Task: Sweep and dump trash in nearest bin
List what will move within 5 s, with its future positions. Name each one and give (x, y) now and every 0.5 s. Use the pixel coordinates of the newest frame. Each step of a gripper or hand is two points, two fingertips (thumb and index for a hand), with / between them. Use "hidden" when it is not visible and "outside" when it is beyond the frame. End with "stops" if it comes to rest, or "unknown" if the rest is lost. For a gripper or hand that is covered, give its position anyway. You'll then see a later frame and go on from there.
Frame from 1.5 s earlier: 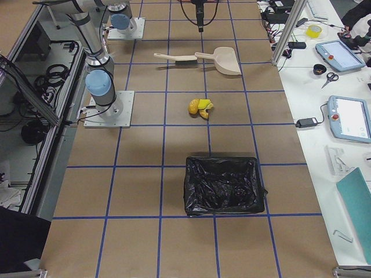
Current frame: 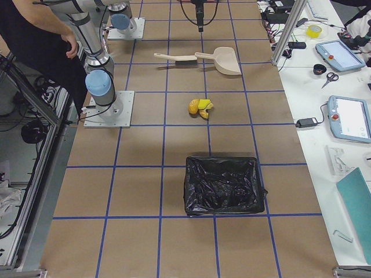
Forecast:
human hand on the left: outside outside outside outside outside outside (53, 6)/(59, 8) outside outside outside (49, 3)/(50, 8)
human hand on the right: (77, 50)/(70, 56) (69, 38)/(65, 44) (62, 25)/(60, 32) (60, 23)/(60, 29) (63, 30)/(64, 35) (62, 17)/(64, 23) (61, 9)/(65, 15) (64, 20)/(67, 25) (66, 28)/(68, 32) (66, 33)/(69, 36) (66, 38)/(70, 39)
robot's left gripper: outside outside outside outside/(188, 4) (182, 7)/(181, 11) (175, 12)/(173, 19) (168, 21)/(166, 27) (164, 33)/(163, 40) (162, 40)/(160, 47) (163, 45)/(161, 52) (164, 49)/(162, 56)
robot's right gripper: (201, 21)/(201, 32) (201, 21)/(201, 32) (201, 21)/(201, 32) (201, 21)/(201, 32) (202, 25)/(202, 35) (212, 42)/(212, 52) (212, 54)/(213, 64) (208, 61)/(208, 71) (210, 58)/(211, 68) (210, 49)/(211, 60) (206, 52)/(207, 62)

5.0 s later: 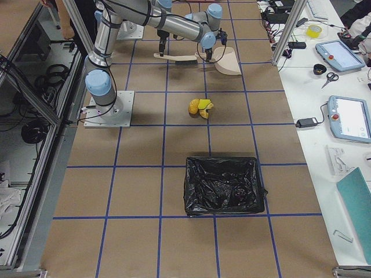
beige hand brush: (180, 59) (180, 59) (180, 59) (180, 55) (180, 50) (180, 46) (181, 41) (186, 30) (191, 18) (196, 9) (201, 13)
beige dustpan: (224, 60) (224, 60) (224, 60) (224, 60) (224, 61) (224, 61) (224, 61) (225, 62) (225, 64) (224, 68) (218, 82)
human hand on the left: (49, 3)/(50, 8) (27, 34)/(28, 39) (6, 64)/(7, 69) outside outside outside outside outside outside outside outside
human hand on the right: (66, 38)/(70, 39) (52, 60)/(57, 63) (40, 82)/(45, 85) (49, 92)/(50, 97) (57, 101)/(56, 108) (65, 111)/(61, 120) (60, 109)/(56, 120) (56, 116)/(52, 125) (52, 123)/(47, 132) (49, 130)/(43, 137) outside
robot's left gripper: (164, 49)/(162, 56) (165, 52)/(163, 58) (164, 56)/(164, 58) (164, 53)/(163, 56) (163, 47)/(163, 49) (165, 40)/(165, 43) (166, 33)/(165, 36) (169, 24)/(168, 26) (179, 11)/(179, 13) (185, 8)/(185, 10) (188, 10)/(188, 11)
robot's right gripper: (206, 52)/(207, 62) (205, 56)/(206, 62) (205, 58)/(206, 61) (206, 59)/(206, 59) (205, 57)/(205, 62) (204, 55)/(206, 63) (205, 55)/(206, 61) (205, 57)/(206, 61) (206, 57)/(207, 61) (205, 64)/(207, 68) (203, 79)/(207, 83)

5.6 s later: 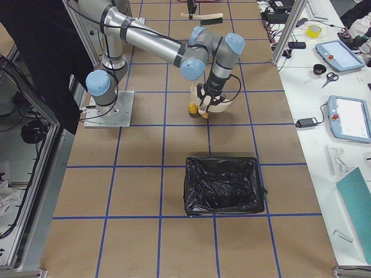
beige hand brush: (205, 18) (204, 31) (203, 45) (200, 58) (195, 71) (192, 86) (193, 91) (193, 96) (193, 101) (193, 107) (192, 111)
beige dustpan: (211, 99) (208, 112) (204, 125) (203, 133) stops
orange-yellow potato: (194, 107) (194, 107) (194, 107) (194, 107) (194, 107) (194, 107) (194, 107) (193, 108) (193, 111) (192, 115) (191, 118)
yellow sponge: hidden hidden (204, 104) (204, 104) (204, 104) (204, 104) (204, 104) (204, 106) (204, 110) (204, 114) (203, 118)
human hand on the right: outside outside outside outside outside (53, 44)/(54, 50) (53, 47)/(54, 53) (52, 50)/(53, 56) (51, 51)/(52, 56) stops
robot's left gripper: (190, 16)/(191, 18) (190, 30)/(192, 32) (187, 45)/(188, 47) (183, 59)/(184, 62) (178, 72)/(179, 75) (177, 83)/(178, 86) (179, 90)/(180, 92) (177, 95)/(178, 98) (180, 100)/(181, 103) (182, 106)/(183, 109) (180, 112)/(181, 115)
robot's right gripper: (201, 105)/(207, 108) (204, 127)/(211, 128) (205, 140)/(211, 140) (205, 144)/(211, 144) (203, 147)/(210, 147) stops

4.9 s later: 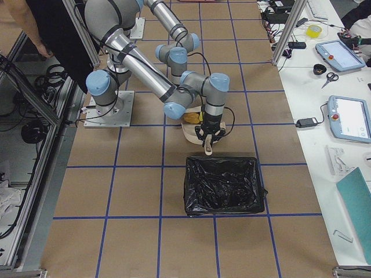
beige hand brush: (192, 111) (191, 112) (190, 112) (190, 107) (190, 103) (187, 104) (183, 105) (184, 108) (186, 112) (189, 115) (192, 109)
orange-yellow potato: (191, 118) (189, 119) (187, 120) (188, 120) (188, 120) (188, 119) (188, 119) (190, 120) (192, 122) (194, 123) (195, 124)
yellow sponge: (203, 117) (202, 121) (200, 124) (200, 125) (199, 125) (199, 125) (199, 125) (199, 126) (200, 128) stops
robot's left gripper: (181, 110)/(182, 113) (178, 115)/(179, 117) (179, 115)/(180, 118) (175, 108)/(177, 111) (171, 101)/(173, 104) (170, 106)/(172, 108) (164, 109)/(167, 112) (163, 112)/(166, 114) (167, 117)/(169, 119) (176, 119)/(177, 121) (181, 119)/(182, 122)

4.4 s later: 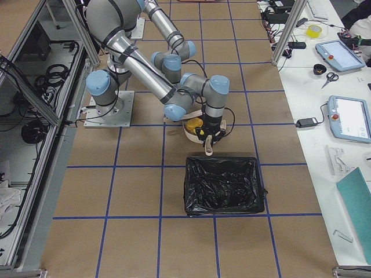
beige hand brush: (189, 115) (192, 110) (194, 104) (196, 93) (197, 76) (198, 58) (194, 50) (187, 53) (184, 55) (183, 57) (182, 58)
beige dustpan: (205, 133) (205, 133) (205, 133) (209, 133) (216, 134) (223, 135) (226, 144) (224, 163) (219, 176) (216, 189) (216, 192)
orange-yellow potato: (194, 123) (195, 124) (195, 125) (198, 126) (204, 126) (209, 127) (212, 136) (209, 153) (204, 164) (199, 174) (199, 173)
yellow sponge: (201, 130) (201, 131) (201, 131) (203, 132) (209, 132) (214, 133) (216, 143) (213, 161) (207, 174) (202, 185) (203, 185)
small bread piece: hidden hidden hidden hidden hidden hidden (243, 134) (241, 152) (237, 165) (233, 175) (227, 175)
robot's left gripper: (175, 118)/(176, 121) (181, 119)/(182, 122) (177, 109)/(178, 111) (187, 88)/(188, 91) (200, 62)/(202, 65) (190, 48)/(191, 51) (177, 44)/(177, 47) (171, 48)/(171, 51) (169, 50)/(168, 53) (167, 52)/(167, 54) (166, 53)/(166, 55)
robot's right gripper: (204, 147)/(210, 147) (204, 147)/(210, 147) (204, 147)/(211, 147) (206, 146)/(212, 147) (212, 148)/(218, 148) (220, 147)/(227, 148) (220, 165)/(228, 166) (216, 184)/(224, 186) (207, 202)/(215, 204) (207, 217)/(216, 219) (206, 224)/(215, 226)

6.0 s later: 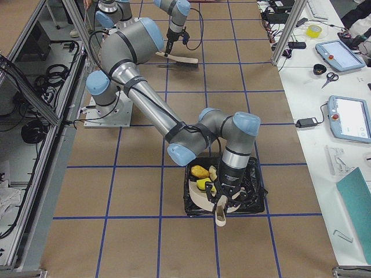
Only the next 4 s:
beige dustpan: (217, 198) (219, 198) (221, 196) (220, 193) (222, 190) (225, 188) stops
yellow sponge: (205, 184) (207, 184) (209, 183) (208, 180) (211, 179) (215, 177) stops
small bread piece: (214, 173) (214, 173) (215, 174) (218, 178) stops
robot's left gripper: (167, 53)/(166, 56) (175, 45)/(174, 52) (191, 28)/(192, 35) (201, 2)/(201, 9) outside outside stops
robot's right gripper: (214, 214)/(223, 216) (214, 211)/(224, 213) (214, 208)/(223, 211) (213, 200)/(222, 203) (213, 199)/(222, 202) (214, 193)/(223, 196) (214, 189)/(224, 191) stops

